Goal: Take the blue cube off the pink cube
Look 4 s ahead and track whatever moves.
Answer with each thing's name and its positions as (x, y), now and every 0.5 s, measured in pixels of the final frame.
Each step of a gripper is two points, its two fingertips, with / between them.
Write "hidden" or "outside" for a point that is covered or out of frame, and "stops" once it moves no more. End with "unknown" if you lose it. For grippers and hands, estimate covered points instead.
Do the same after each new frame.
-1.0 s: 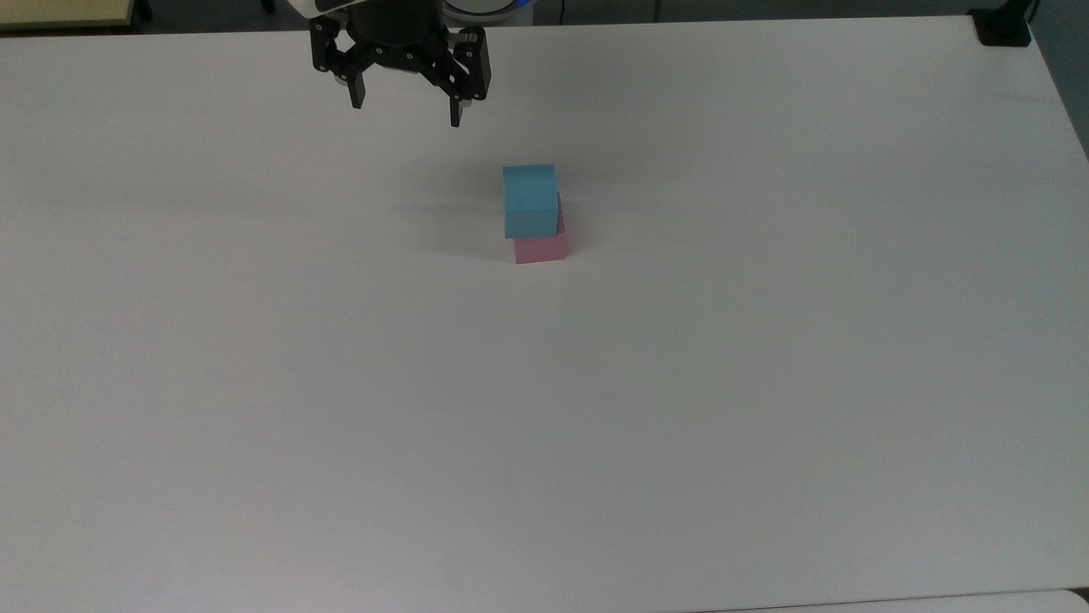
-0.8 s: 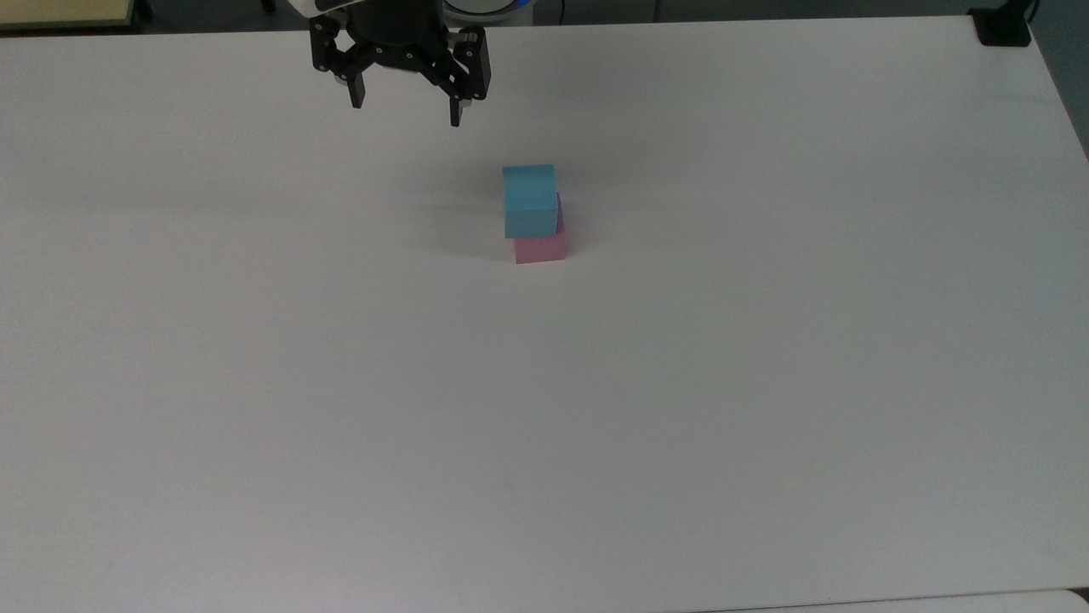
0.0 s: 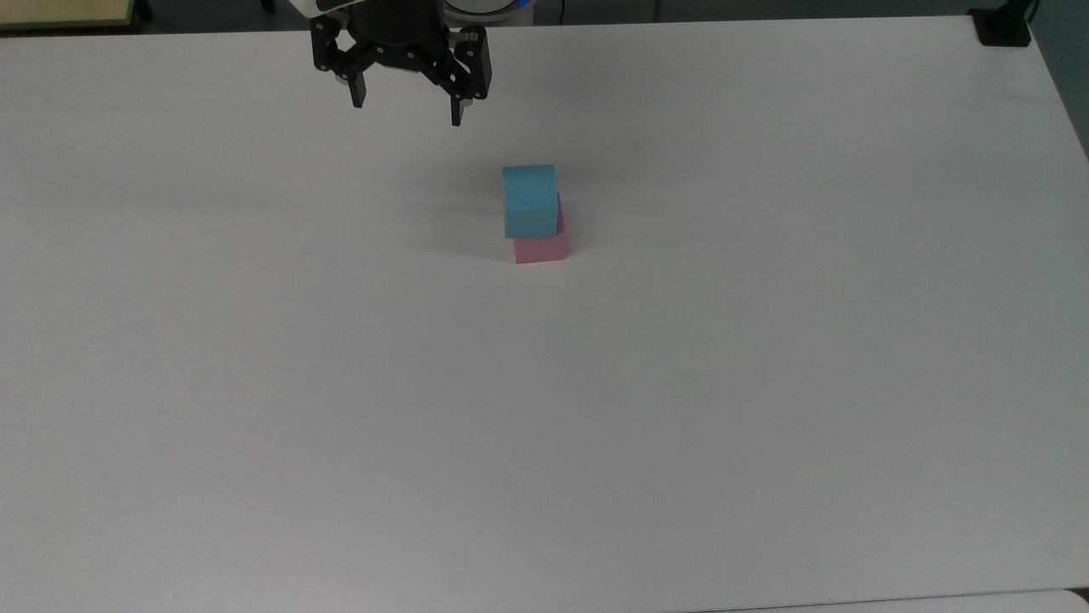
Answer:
blue cube: (531, 201) (531, 201) (531, 201) (531, 202) (524, 225) (501, 299) (502, 335) stops
black two-finger gripper: (359, 107)/(456, 124) (454, 122)/(547, 128) (497, 178)/(580, 178) (499, 205)/(574, 199) (494, 230)/(556, 221) (471, 303)/(531, 296) (470, 334)/(533, 330) (458, 322)/(541, 323) (400, 163)/(500, 175)

